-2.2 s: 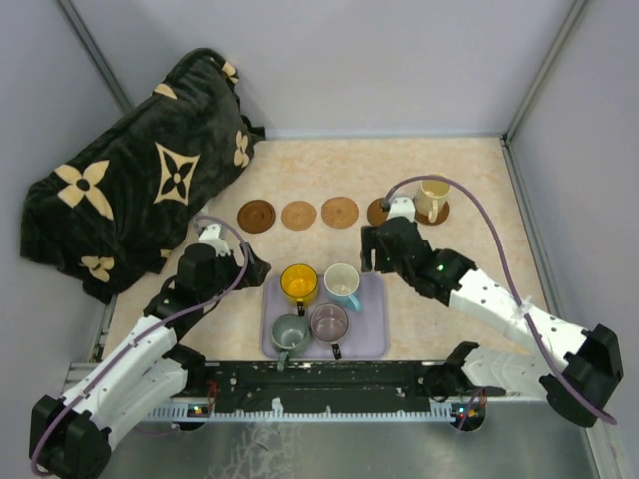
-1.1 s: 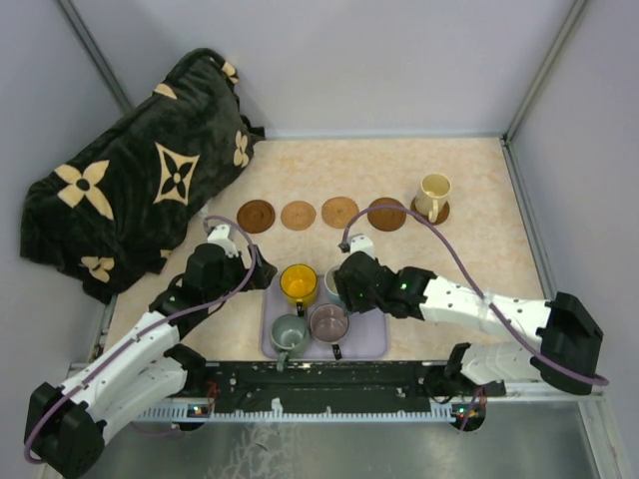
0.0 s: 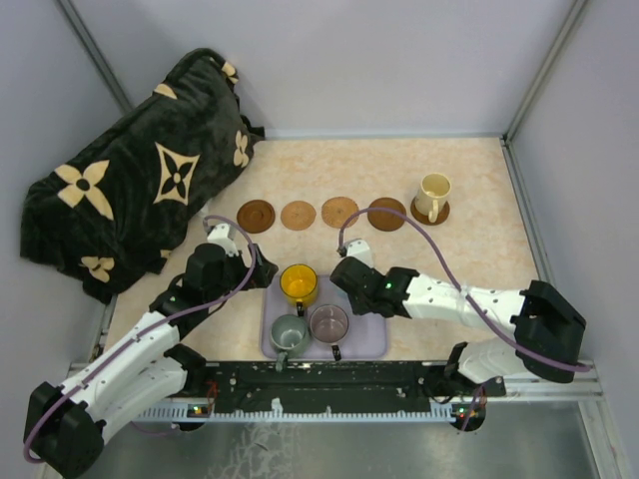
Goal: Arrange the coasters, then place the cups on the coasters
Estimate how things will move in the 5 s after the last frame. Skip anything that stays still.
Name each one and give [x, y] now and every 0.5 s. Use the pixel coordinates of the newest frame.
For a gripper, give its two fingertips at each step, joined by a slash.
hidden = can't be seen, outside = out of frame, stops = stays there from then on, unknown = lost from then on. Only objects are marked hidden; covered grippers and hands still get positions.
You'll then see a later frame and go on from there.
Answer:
robot's right gripper: [356, 301]/[360, 299] [353, 263]/[357, 263] [380, 223]/[384, 223] [388, 204]/[392, 204] [388, 211]/[392, 211] [388, 213]/[391, 213] [387, 214]/[391, 214] [387, 218]/[391, 218] [387, 218]/[391, 218] [387, 220]/[391, 220] [383, 216]/[395, 217]

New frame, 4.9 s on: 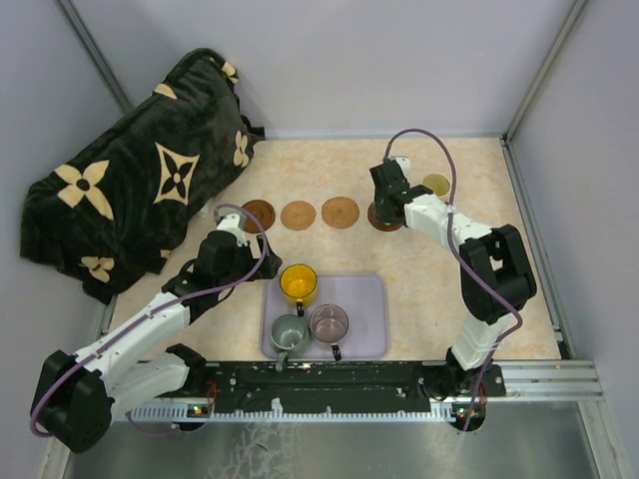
robot's left gripper: [251, 262]/[280, 260] [251, 262]/[280, 260] [250, 261]/[280, 260] [250, 262]/[279, 260] [245, 262]/[275, 260] [243, 262]/[274, 261] [265, 277]/[295, 283] [280, 296]/[310, 305] [284, 298]/[315, 306] [282, 293]/[313, 300] [272, 288]/[304, 293]
robot's right gripper: [383, 216]/[394, 216] [385, 221]/[398, 221] [388, 217]/[401, 218] [389, 217]/[401, 218] [380, 213]/[407, 215] [376, 211]/[407, 213] [388, 225]/[418, 227] [389, 234]/[419, 236] [381, 253]/[408, 252] [344, 321]/[371, 311] [326, 349]/[353, 338]

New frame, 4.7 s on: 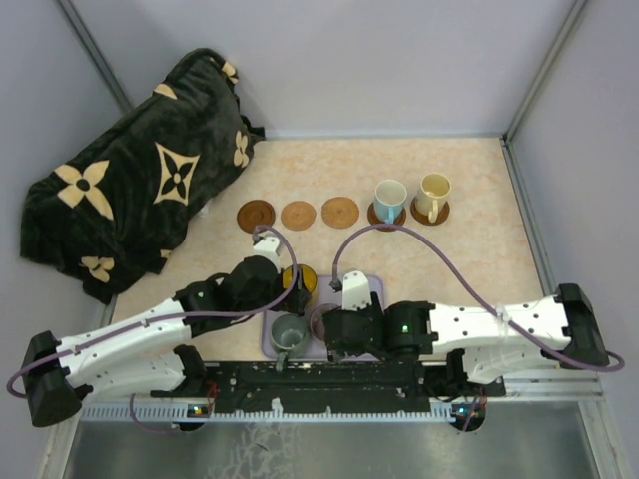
purple mug with black handle: [329, 326] [329, 326] [329, 326] [331, 325] [335, 322] [347, 308] hidden hidden hidden hidden hidden
robot's left gripper: [279, 288]/[310, 295] [268, 289]/[300, 293] [267, 289]/[299, 294] [267, 290]/[299, 295] [267, 291]/[300, 295] [266, 291]/[299, 295] [260, 280]/[294, 283] [243, 255]/[277, 253] [247, 245]/[280, 244] stops
robot's right gripper: [333, 340]/[361, 328] [321, 352]/[348, 340] [323, 354]/[345, 346] [336, 349]/[348, 346] [342, 347]/[346, 346] [355, 329]/[359, 328] [358, 254]/[362, 254] [346, 213]/[350, 213] [340, 215]/[344, 214] [340, 217]/[344, 216] [343, 221]/[347, 221]

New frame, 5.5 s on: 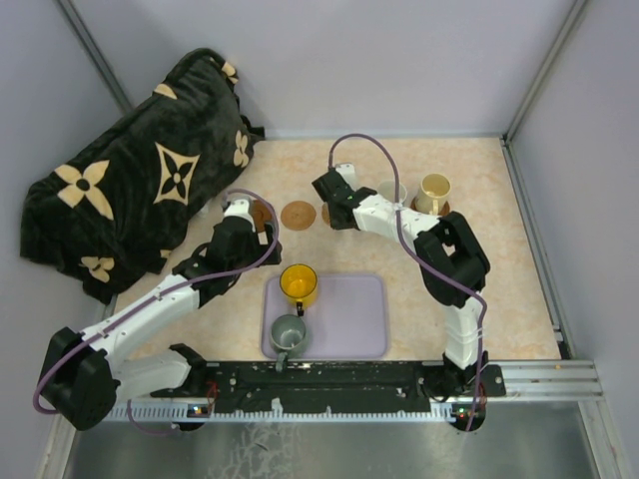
robot's left gripper: [247, 247]/[279, 245] [247, 249]/[280, 247] [248, 250]/[280, 248] [248, 251]/[280, 249] [249, 251]/[281, 249] [250, 253]/[282, 251] [251, 253]/[283, 251] [251, 253]/[283, 252] [254, 252]/[285, 252] [275, 282]/[305, 290] [280, 299]/[311, 307]
robot's right gripper: [343, 222]/[347, 221] [342, 222]/[346, 221] [339, 220]/[346, 220] [339, 220]/[347, 219] [342, 219]/[346, 219] [340, 219]/[346, 219] [336, 220]/[345, 219] [336, 220]/[345, 220] [329, 220]/[359, 218] [341, 220]/[374, 220] [357, 227]/[391, 230]

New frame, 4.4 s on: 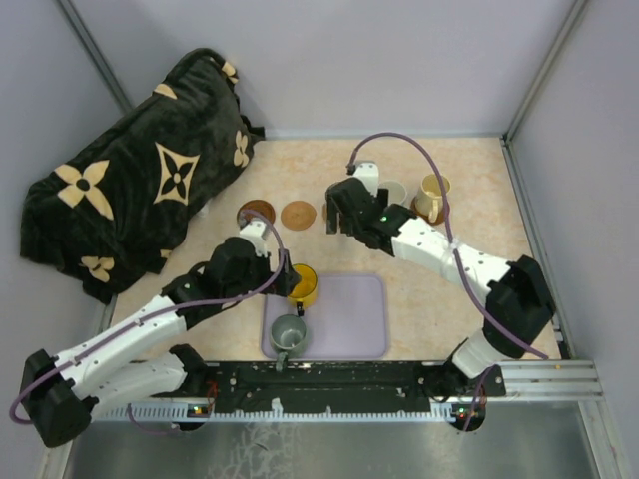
yellow mug with black handle: [299, 286] [299, 286] [299, 286] [296, 280] [292, 270] [288, 250] [293, 208] [301, 195] [298, 199] [295, 202] [295, 204]
robot's left gripper: [269, 270]/[299, 277] [277, 296]/[308, 303] [285, 304]/[314, 311] [291, 301]/[302, 304] [289, 299]/[294, 300] [284, 272]/[289, 273] [277, 220]/[282, 220] [296, 208]/[300, 209] [292, 214]/[297, 214] [290, 218]/[295, 218] [291, 220]/[296, 220]
robot's right gripper: [336, 220]/[369, 219] [354, 225]/[388, 227] [361, 233]/[395, 235] [360, 235]/[393, 237] [356, 239]/[389, 240] [362, 249]/[393, 250] [370, 250]/[401, 252] [369, 249]/[401, 251] [367, 251]/[398, 252] stops

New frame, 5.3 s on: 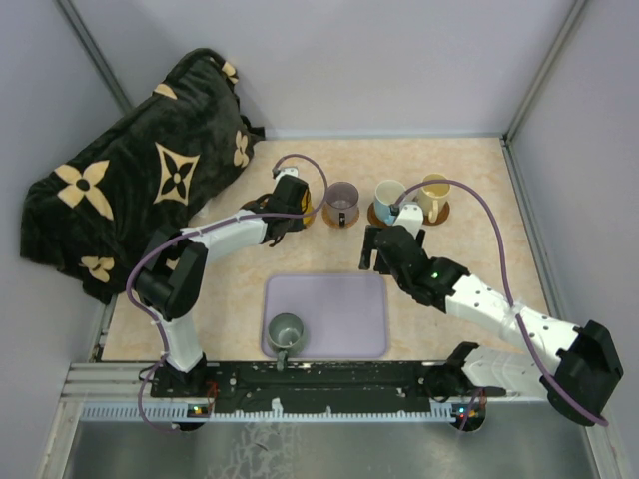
robot's left gripper: [292, 220]/[296, 220] [292, 220]/[296, 220] [289, 220]/[298, 219] [282, 219]/[302, 218] [270, 207]/[296, 204] [257, 271]/[287, 273] [249, 306]/[279, 309] [265, 346]/[296, 357] [265, 351]/[293, 359] [276, 353]/[284, 354] [278, 345]/[282, 346]
robot's right gripper: [364, 251]/[394, 253] [363, 251]/[394, 253] [363, 252]/[393, 254] [362, 253]/[392, 255] [362, 253]/[393, 255] [376, 243]/[412, 249] [377, 249]/[413, 256] [377, 251]/[413, 257] [374, 257]/[409, 263] stops

